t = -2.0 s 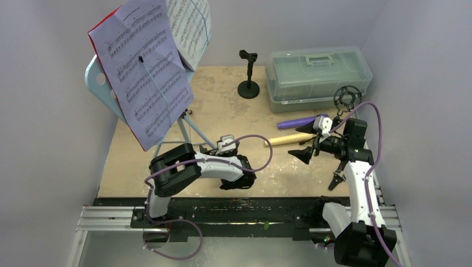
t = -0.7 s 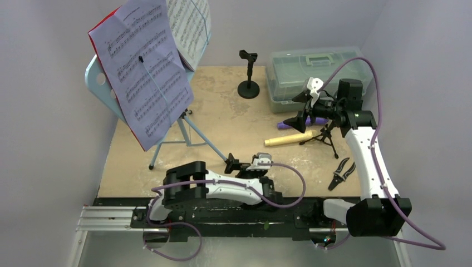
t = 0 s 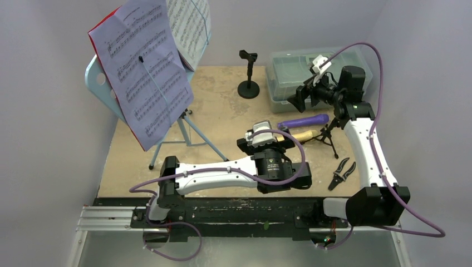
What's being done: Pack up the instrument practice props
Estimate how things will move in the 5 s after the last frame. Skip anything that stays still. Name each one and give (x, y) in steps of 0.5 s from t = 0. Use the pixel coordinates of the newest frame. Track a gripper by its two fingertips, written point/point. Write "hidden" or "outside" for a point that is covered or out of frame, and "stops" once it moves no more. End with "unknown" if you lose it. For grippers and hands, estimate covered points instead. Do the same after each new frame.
robot's left gripper: (253, 132)/(281, 124) (243, 127)/(267, 116) (249, 121)/(275, 113) (230, 114)/(245, 121) (223, 113)/(228, 124) (239, 119)/(251, 135) (260, 140)/(272, 155) (236, 158)/(248, 171) (197, 143)/(216, 146) (183, 134)/(197, 132) (190, 135)/(204, 133)
robot's right gripper: (288, 98)/(304, 83) (297, 86)/(318, 76) (298, 92)/(319, 83) (301, 95)/(321, 86) (304, 96)/(324, 88) (302, 99)/(321, 90) (300, 100)/(320, 90) (300, 102)/(318, 91) (299, 104)/(317, 93) stops

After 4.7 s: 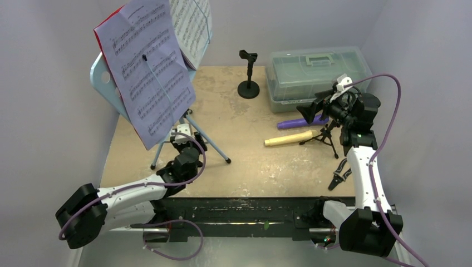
light blue music stand: (156, 76) (161, 76) (167, 75) (167, 75) (167, 75) (167, 75) (169, 72) (175, 65) (204, 57) (221, 51) (223, 49)
purple music sheet: (146, 70) (152, 70) (158, 69) (157, 69) (157, 69) (157, 69) (158, 66) (164, 57) (188, 45) (202, 36) (204, 33)
red music sheet: (145, 70) (150, 69) (156, 69) (156, 69) (156, 69) (156, 68) (158, 65) (163, 57) (187, 45) (202, 35) hidden
white music sheet: (189, 26) (191, 25) (194, 24) (194, 24) (194, 24) (194, 24) (196, 22) (207, 19) (251, 19) (275, 19) (278, 19)
robot's left gripper: (187, 134)/(200, 132) (193, 134)/(209, 132) (181, 129)/(200, 126) (172, 122)/(195, 121) (164, 114)/(187, 112) (170, 102)/(182, 100) (178, 90)/(182, 91) (187, 84)/(192, 85) (216, 76)/(219, 79) (233, 72)/(234, 75) (235, 70)/(237, 74)
robot's right gripper: (298, 105)/(315, 94) (297, 107)/(314, 95) (297, 107)/(314, 95) (296, 108)/(313, 95) (296, 108)/(313, 95) (295, 110)/(311, 97) (295, 110)/(311, 97) (294, 112)/(310, 98) (291, 119)/(305, 105) stops

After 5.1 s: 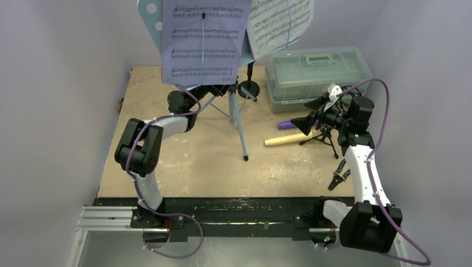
robot's left gripper: (232, 68)/(237, 75) (217, 71)/(226, 77) (207, 91)/(217, 94) (176, 99)/(190, 100) (174, 116)/(190, 117) (170, 117)/(187, 119) stops
robot's right gripper: (291, 119)/(304, 104) (291, 119)/(304, 104) (291, 120)/(304, 104) (290, 122)/(302, 106) (268, 102)/(273, 73) (252, 79)/(254, 54) (240, 75)/(243, 52) (239, 79)/(237, 55) (236, 72)/(243, 51) (237, 76)/(238, 54) (238, 74)/(237, 54)

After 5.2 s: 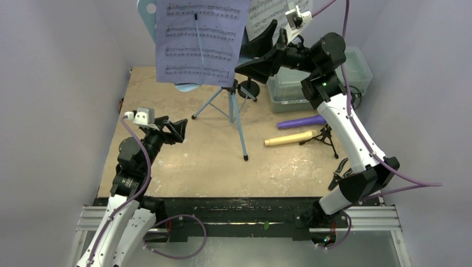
purple music sheet: (200, 34) (201, 30) (217, 22) (242, 20) (269, 62) (274, 110) (265, 141) (266, 151) (260, 145) (243, 135) (205, 122)
robot's left gripper: (168, 116)/(186, 119) (169, 117)/(186, 119) (169, 117)/(186, 119) (169, 117)/(186, 119) (172, 118)/(189, 121) (194, 124)/(207, 133) (218, 143)/(228, 156) (233, 159)/(239, 178) (237, 151)/(245, 163) (224, 140)/(224, 141) (186, 133)/(186, 133)
robot's right gripper: (235, 68)/(236, 50) (231, 51)/(231, 50) (252, 19)/(253, 18) outside (308, 6)/(309, 5) (297, 84)/(298, 83) (287, 130)/(287, 129) (281, 136)/(281, 136) (279, 137)/(279, 137) (278, 146)/(283, 132) (289, 139)/(299, 125)

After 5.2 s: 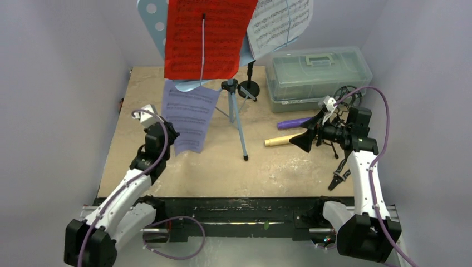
purple music sheet: (189, 117) (168, 84) (171, 93) stops
robot's left gripper: (170, 124)/(170, 123) (158, 90)/(158, 90) (133, 101)/(149, 90) (141, 96)/(159, 85) (143, 84)/(161, 78) (147, 72)/(164, 72) (167, 66)/(178, 67) (159, 65)/(169, 67) (160, 66)/(172, 67) (166, 68)/(173, 69) (175, 59)/(181, 62)

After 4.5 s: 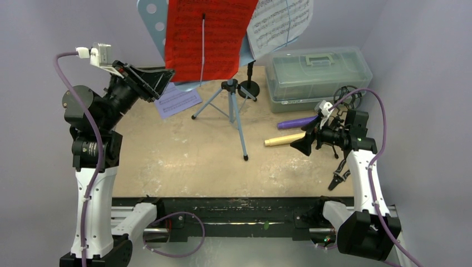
red music sheet: (207, 33) (208, 34) (205, 33) (200, 32) (164, 30) (122, 38) (106, 58) (147, 84) (167, 87) (175, 92) (173, 96)
robot's left gripper: (167, 67)/(173, 69) (176, 58)/(182, 61) (178, 49)/(183, 52) (182, 43)/(183, 44) (156, 34)/(157, 34) (104, 33)/(105, 32) (95, 63)/(96, 62) (138, 92)/(139, 92) (162, 85)/(162, 84) (165, 103)/(166, 102) (162, 105)/(163, 103)

